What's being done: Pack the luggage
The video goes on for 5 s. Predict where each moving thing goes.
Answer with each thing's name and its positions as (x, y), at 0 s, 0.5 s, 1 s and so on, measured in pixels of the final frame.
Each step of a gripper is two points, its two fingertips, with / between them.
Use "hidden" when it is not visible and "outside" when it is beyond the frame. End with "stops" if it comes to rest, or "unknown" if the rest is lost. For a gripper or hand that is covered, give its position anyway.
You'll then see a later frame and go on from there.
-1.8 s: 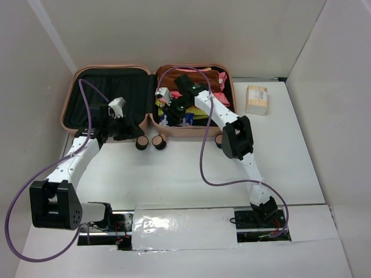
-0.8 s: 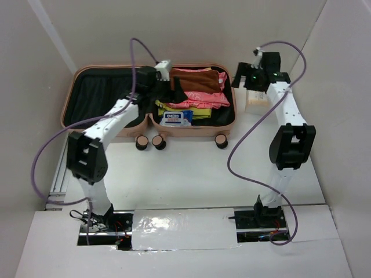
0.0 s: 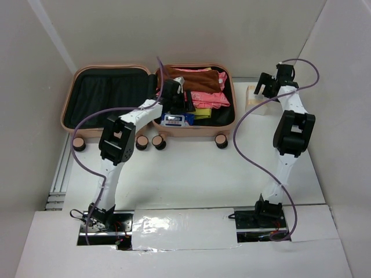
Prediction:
beige tissue pack: (256, 100) (257, 100) (259, 101) (260, 101) (254, 103) (251, 104) (251, 104) (250, 103) (250, 98) (241, 79) (210, 101)
robot's left gripper: (183, 112)/(195, 110) (185, 94)/(197, 94) (187, 102)/(200, 102) (188, 103)/(200, 103) (188, 105)/(200, 105) (189, 106)/(200, 106) (188, 109)/(200, 110) (187, 110)/(199, 111) (187, 111)/(198, 112) (169, 104)/(181, 104) (142, 98)/(154, 95)
robot's right gripper: (256, 93)/(271, 99) (253, 93)/(268, 98) (262, 97)/(275, 105) (263, 93)/(275, 100) (254, 100)/(263, 104) (256, 101)/(267, 107) (257, 99)/(265, 104) (257, 100)/(259, 101) (259, 98)/(259, 98) (251, 69)/(251, 69) (210, 92)/(210, 92)

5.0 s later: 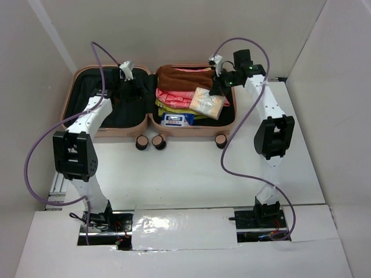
pink hard-shell suitcase: (150, 102) (150, 102) (150, 102) (150, 102) (150, 102) (150, 102) (150, 102) (149, 98) (161, 83) (183, 79) (201, 92)
beige tissue pack: (207, 104) (214, 110) (213, 114) (213, 116) (213, 116) (213, 116) (213, 116) (214, 116) (217, 117) hidden hidden
blue and white wipes pack: (177, 119) (177, 119) (177, 119) (177, 119) (177, 119) (177, 119) (177, 119) (178, 119) (181, 119) (187, 120) hidden
robot's left gripper: (142, 97)/(153, 95) (143, 97)/(154, 96) (143, 98)/(154, 96) (131, 89)/(145, 87) (75, 121)/(87, 106) (72, 141)/(79, 125) (80, 135)/(82, 128) (77, 122)/(77, 122) (97, 78)/(97, 78) (199, 93)/(225, 90) (183, 76)/(211, 77)
robot's right gripper: (210, 93)/(210, 93) (214, 99)/(214, 99) (209, 110)/(209, 108) (211, 89)/(220, 71) (243, 59)/(263, 59) (242, 82)/(259, 88) (241, 89)/(257, 96) (243, 97)/(259, 106) (258, 102)/(272, 115) (273, 107)/(287, 123) (285, 95)/(302, 111)

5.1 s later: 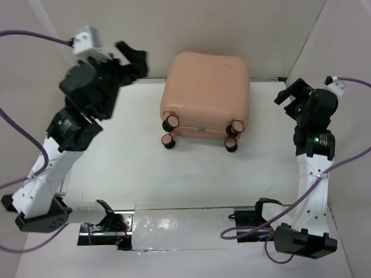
pink hard-shell suitcase: (205, 97) (205, 97) (205, 97) (205, 97) (205, 97) (201, 108) (196, 124) (194, 129) stops
robot's left gripper: (125, 59)/(149, 52) (128, 106)/(144, 101) (127, 101)/(142, 97) (136, 99)/(150, 95) (154, 97)/(166, 97) (159, 114)/(170, 119) (176, 161)/(186, 172) (148, 127)/(165, 135) (108, 88)/(127, 84) (111, 109)/(126, 103) (132, 119)/(146, 116)
robot's right gripper: (281, 93)/(299, 107) (267, 91)/(287, 100) (263, 97)/(282, 105) (267, 105)/(282, 118) (257, 100)/(270, 110) (246, 93)/(261, 99) (215, 88)/(229, 88) (216, 73)/(233, 74) (271, 64)/(294, 73) (260, 135)/(277, 148) (242, 147)/(260, 156)

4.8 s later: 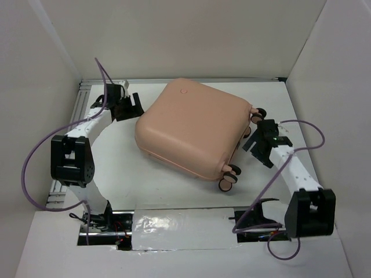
pink hard-shell suitcase: (194, 129) (190, 127) (189, 125) (189, 125) (187, 122) (182, 108) stops
robot's left gripper: (130, 117)/(145, 114) (128, 129)/(143, 127) (123, 129)/(139, 128) (124, 131)/(140, 130) (125, 125)/(140, 123) (122, 113)/(136, 111) (124, 90)/(140, 88) (113, 107)/(130, 103) (124, 106)/(140, 103) (125, 100)/(141, 98) (149, 93)/(164, 92)
robot's right gripper: (248, 151)/(264, 163) (242, 133)/(260, 140) (237, 120)/(255, 126) (238, 119)/(255, 123) (236, 116)/(254, 119) (228, 99)/(245, 103) (243, 84)/(262, 90) (243, 107)/(261, 113) (233, 107)/(251, 110) (233, 101)/(250, 104) (224, 82)/(241, 87)

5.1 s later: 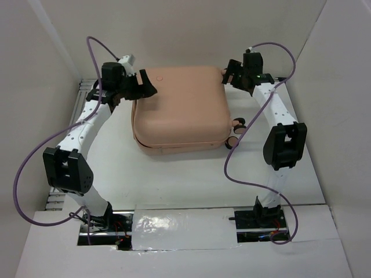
robot's left gripper: (141, 93)/(156, 90) (126, 93)/(139, 88) (133, 91)/(142, 86) (134, 90)/(143, 86) (116, 92)/(124, 84) (118, 105)/(127, 97) (110, 102)/(120, 94) (117, 101)/(131, 100) (144, 154)/(157, 156) (156, 155)/(169, 160) (155, 155)/(169, 160)
robot's right gripper: (224, 81)/(241, 86) (222, 78)/(234, 87) (217, 74)/(227, 82) (215, 72)/(223, 79) (212, 69)/(219, 74) (206, 68)/(215, 73) (234, 46)/(252, 48) (221, 121)/(236, 120) (215, 155)/(227, 155) (209, 149)/(219, 146) (209, 145)/(217, 143)

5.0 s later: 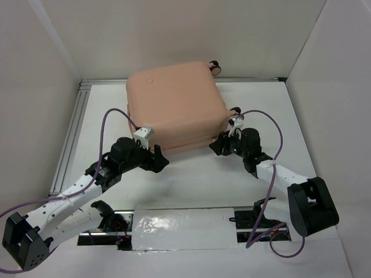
robot's left gripper: (155, 155)/(169, 161) (154, 156)/(168, 161) (153, 161)/(167, 163) (153, 157)/(168, 157) (158, 153)/(169, 151) (160, 152)/(166, 151) (164, 149)/(164, 149) (157, 149)/(157, 149) (142, 149)/(142, 149) (139, 146)/(139, 146) (138, 141)/(138, 141)
robot's right gripper: (210, 144)/(216, 142) (211, 140)/(213, 139) (211, 140)/(211, 140) (213, 141)/(213, 141) (212, 141)/(212, 141) (212, 141)/(212, 141) (212, 140)/(212, 140) (218, 140)/(218, 140) (224, 139)/(224, 139) (223, 139)/(223, 139) (228, 132)/(228, 132)

